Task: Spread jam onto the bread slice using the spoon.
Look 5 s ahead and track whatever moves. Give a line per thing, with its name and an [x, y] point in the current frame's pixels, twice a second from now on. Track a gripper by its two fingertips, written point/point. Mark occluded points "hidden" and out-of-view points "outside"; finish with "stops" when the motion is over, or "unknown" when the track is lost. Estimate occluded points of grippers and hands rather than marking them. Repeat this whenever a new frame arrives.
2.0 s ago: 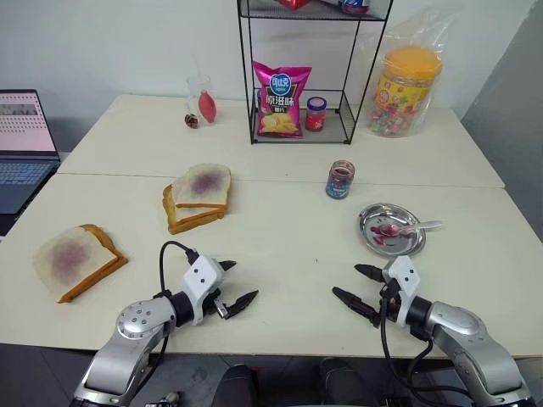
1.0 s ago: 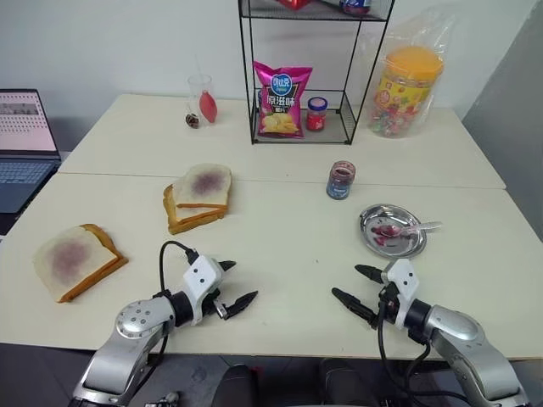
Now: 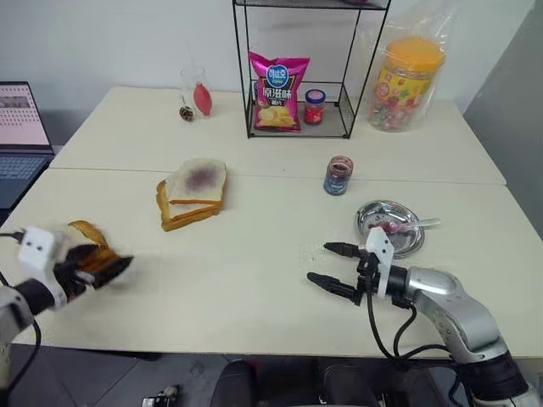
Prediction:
bread slice with purple stain: [198, 181] [195, 181] [197, 180] [202, 178] [209, 170] [227, 165] [285, 252] [283, 252] [283, 252] [275, 251] [268, 253]
metal spoon: [407, 226] [407, 226] [407, 226] [409, 226] [411, 227] [412, 227] [411, 227] [409, 226] [412, 226] [401, 220] [393, 215]
left gripper: [99, 246]/[134, 257] [147, 176]/[174, 178] [168, 196]/[195, 200] [176, 196]/[190, 199] [185, 172]/[195, 175] [204, 149]/[212, 153] [249, 253]/[255, 258] [244, 241]/[252, 254] [268, 193]/[281, 228] [306, 198]/[312, 240] [307, 199]/[313, 241]
right gripper: [323, 245]/[306, 275] [295, 233]/[283, 270] [293, 230]/[278, 266] [294, 229]/[279, 265] [303, 225]/[286, 260] [317, 225]/[300, 259] [340, 238]/[321, 269] [369, 242]/[344, 265] [426, 217]/[422, 221] [426, 199]/[427, 226] [417, 199]/[415, 210]

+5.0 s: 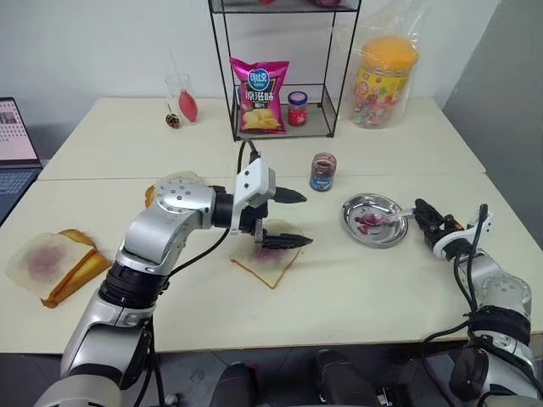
metal spoon: [393, 215] [393, 210] [385, 186] [349, 123] [344, 130] [340, 138] [340, 145] [341, 145] [343, 146] [346, 147] [351, 132]
left gripper: [307, 199]/[313, 241] [301, 193]/[309, 233] [284, 178]/[297, 214] [262, 162]/[285, 189] [250, 165]/[276, 189] [249, 162]/[276, 187] [249, 162]/[276, 187] [249, 163]/[276, 188] [249, 164]/[276, 189] [249, 164]/[276, 189] [253, 158]/[278, 184]
right gripper: [417, 199]/[415, 210] [417, 192]/[416, 200] [409, 163]/[407, 171] [371, 85]/[371, 96] [356, 94]/[358, 105] [344, 103]/[348, 113] [346, 113]/[349, 123] [351, 116]/[354, 126] [356, 119]/[359, 129] [367, 120]/[368, 130] [378, 106]/[379, 116]

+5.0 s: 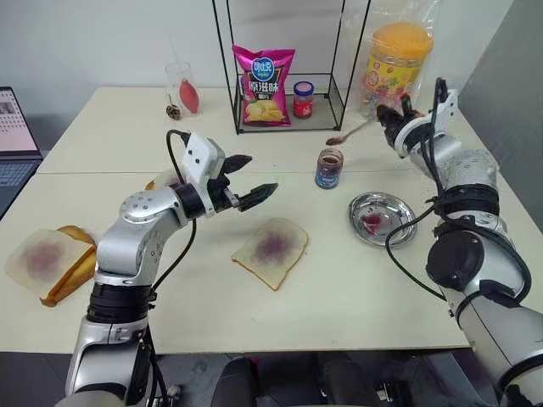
metal spoon: [351, 132] [300, 158] [278, 213] [274, 219] [275, 226] [277, 234] [292, 219] [267, 223] [272, 228] [277, 233] [301, 220]
left gripper: [253, 158]/[278, 184] [249, 198]/[271, 229] [224, 248]/[249, 276] [222, 248]/[247, 277] [221, 249]/[244, 279] [220, 248]/[243, 278] [220, 243]/[243, 273] [220, 243]/[243, 274] [221, 242]/[244, 273] [223, 241]/[245, 272] [226, 239]/[247, 270]
right gripper: [378, 106]/[379, 116] [322, 119]/[324, 130] [279, 176]/[283, 185] [266, 187]/[271, 195] [279, 192]/[285, 201] [288, 201]/[294, 211] [303, 186]/[308, 195] [280, 188]/[285, 198] [283, 193]/[288, 203] [286, 198]/[291, 208] [311, 186]/[316, 197]

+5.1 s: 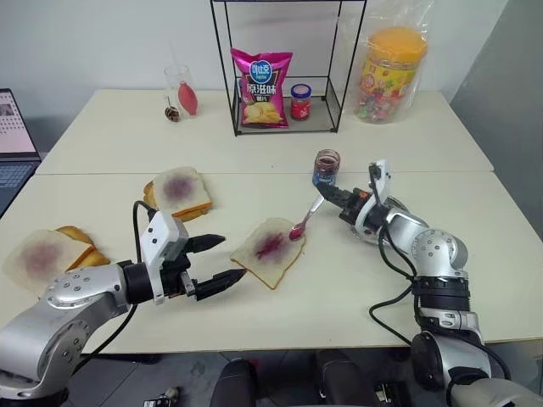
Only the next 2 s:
metal spoon: [307, 217] [373, 199] [401, 216] stops
left gripper: [227, 238]/[247, 270] [289, 206]/[296, 249] [311, 210]/[314, 248] stops
right gripper: [316, 183]/[322, 194] [397, 166]/[400, 177] [431, 192]/[432, 203] stops

